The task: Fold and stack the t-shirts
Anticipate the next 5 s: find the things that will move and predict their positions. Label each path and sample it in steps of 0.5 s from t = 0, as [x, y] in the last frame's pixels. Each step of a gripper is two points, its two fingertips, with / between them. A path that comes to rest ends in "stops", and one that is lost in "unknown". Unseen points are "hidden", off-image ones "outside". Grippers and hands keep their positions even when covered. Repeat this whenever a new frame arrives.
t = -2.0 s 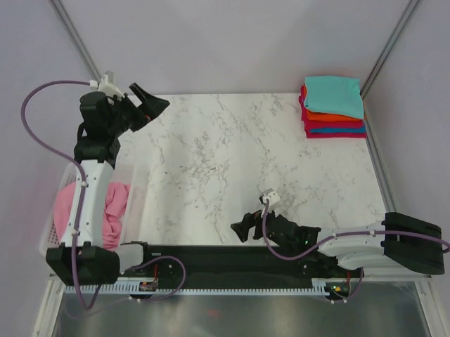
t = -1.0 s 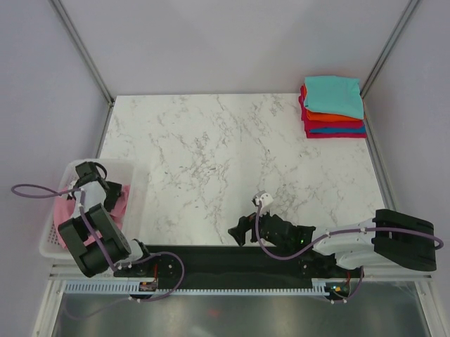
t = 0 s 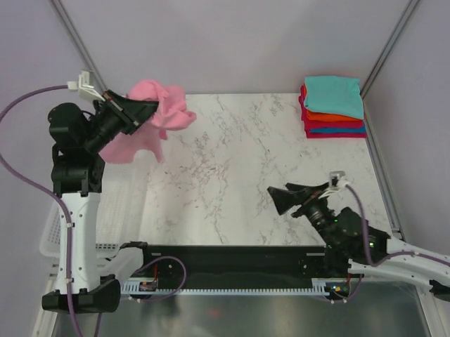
pink t-shirt: [146, 121] [222, 186] [220, 185] [219, 185] [219, 185] [219, 185] [221, 186] [222, 184] [213, 176] [200, 176] [202, 168]
robot's left gripper: [158, 104]/[158, 103] [194, 190]/[213, 183] [172, 214]/[192, 206] [182, 221]/[194, 215] [190, 217]/[190, 217] [191, 217]/[191, 217] [189, 213]/[189, 213] [173, 155]/[173, 155] [101, 103]/[101, 103] [69, 101]/[69, 101] [149, 41]/[149, 41]
robot's right gripper: [267, 188]/[284, 184] [267, 176]/[295, 177] [242, 224]/[266, 220] [235, 233]/[258, 229] [241, 248]/[259, 243] [246, 242]/[254, 240] [259, 240]/[259, 240] [268, 195]/[268, 195] [350, 146]/[350, 146] [356, 137]/[356, 137] [313, 84]/[313, 84]

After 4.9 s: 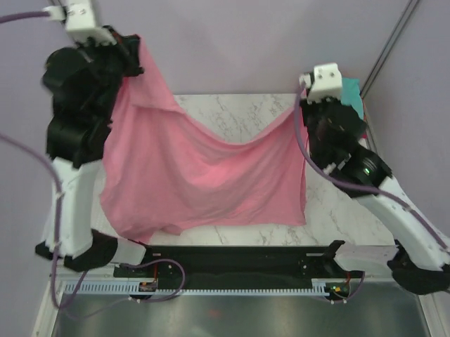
pink t-shirt: [195, 167] [249, 175] [250, 176] [250, 176] [234, 167] [228, 156] [228, 156] [228, 156] [228, 156] [228, 158] [229, 161]
robot's left gripper: [136, 35]/[136, 35] [157, 121]/[172, 109] [189, 137]/[210, 132] [181, 170]/[202, 165] [161, 150]/[180, 145] [156, 137]/[178, 133] [166, 209]/[188, 202] [170, 227]/[191, 217] [173, 225]/[184, 220] [156, 174]/[156, 174] [165, 210]/[176, 203]
robot's right gripper: [317, 91]/[317, 91] [275, 107]/[298, 101] [268, 140]/[291, 139] [265, 178]/[286, 178] [240, 164]/[260, 165] [238, 157]/[258, 158] [258, 177]/[280, 179] [285, 200]/[305, 211] [302, 205]/[306, 208] [318, 183]/[318, 183] [318, 199]/[318, 199]

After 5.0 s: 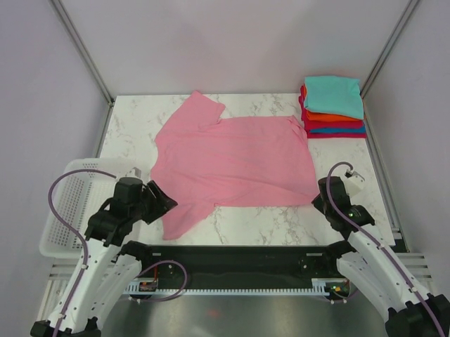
pink t-shirt: [229, 161] [229, 161] [229, 161] [229, 161] [231, 164] [231, 160] [230, 156] [230, 156] [230, 156] [233, 156] [237, 157]
robot's left gripper: [166, 211]/[176, 203] [173, 226]/[185, 220] [169, 233]/[183, 228] [181, 226]/[181, 226] [177, 212]/[177, 212] [170, 190]/[170, 190] [173, 162]/[173, 162] [165, 151]/[181, 150] [158, 165]/[177, 160] [160, 193]/[177, 183] [156, 203]/[170, 192]
robot's right gripper: [318, 199]/[318, 199] [313, 200]/[313, 200] [310, 201]/[310, 201] [310, 201]/[310, 201] [315, 202]/[315, 202] [316, 190]/[316, 190] [309, 170]/[309, 170] [307, 167]/[315, 173] [312, 166]/[329, 181] [309, 189]/[316, 196] [322, 194]/[322, 194]

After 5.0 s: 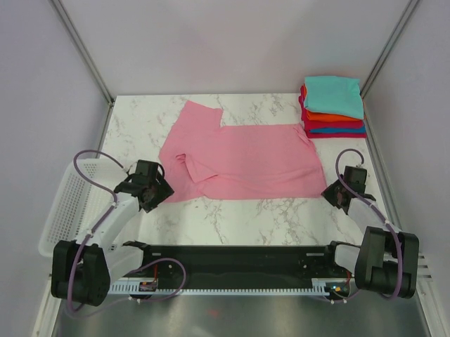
pink t-shirt: [238, 157] [238, 160] [239, 163] [239, 165] [239, 165] [239, 165] [239, 165] [239, 165] [239, 165] [239, 166] [242, 170]
robot's left gripper: [156, 204]/[170, 193] [161, 200]/[169, 194] [158, 184]/[158, 184] [154, 201]/[163, 191] [174, 193]/[182, 188] [187, 186]/[195, 181] [194, 168]/[202, 164] [208, 114]/[217, 108] [187, 182]/[197, 177] [183, 201]/[193, 197] [180, 211]/[189, 207]
robot's right gripper: [323, 194]/[323, 194] [323, 195]/[323, 195] [328, 197]/[328, 197] [321, 195]/[334, 214] [321, 190]/[334, 209] [319, 190]/[332, 207] [319, 190]/[332, 207] [319, 178]/[334, 194] [319, 159]/[332, 172] [287, 165]/[302, 173] [294, 179]/[311, 191]

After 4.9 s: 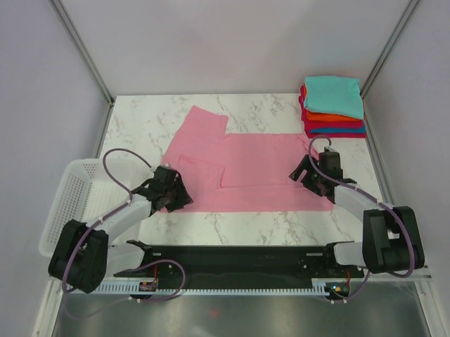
pink t-shirt: [240, 168] [245, 177] stops
robot's left gripper: [182, 206]/[192, 201] [184, 225]/[194, 220] [181, 190]/[194, 188] [180, 192]/[193, 191] [181, 191]/[194, 190] [181, 191]/[193, 190] [170, 139]/[184, 132] [193, 116]/[203, 111] [197, 114]/[204, 110] [202, 115]/[202, 115] [191, 106]/[191, 106]
robot's right gripper: [291, 176]/[307, 186] [304, 183]/[321, 197] [308, 142]/[322, 147] [305, 139]/[314, 141] [309, 146]/[312, 146] [313, 145]/[313, 145] [318, 150]/[318, 150] [310, 162]/[310, 162] [308, 160]/[308, 160] [308, 160]/[308, 160] [324, 154]/[324, 154]

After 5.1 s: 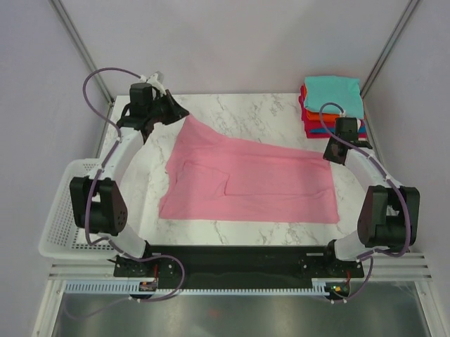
pink t-shirt: [245, 180] [250, 190] [250, 193] [250, 194] [250, 194] [244, 182] [222, 186] [218, 183] [218, 183] [214, 160] [214, 158]
robot's left gripper: [188, 113]/[188, 113] [178, 148]/[178, 148] [175, 169]/[175, 169] [165, 184]/[178, 180] [178, 194]/[189, 188] [185, 171]/[197, 165] [210, 122]/[224, 116] [203, 85]/[224, 80] [168, 174]/[188, 171] [174, 187]/[192, 186] [173, 196]/[190, 192]
robot's right gripper: [330, 158]/[330, 158] [334, 169]/[334, 169] [332, 181]/[332, 181] [324, 183]/[342, 197] [301, 175]/[320, 184] [279, 176]/[296, 182] [218, 221]/[235, 226] [206, 180]/[228, 180] [201, 161]/[217, 164] [197, 134]/[208, 139] [216, 123]/[231, 127]

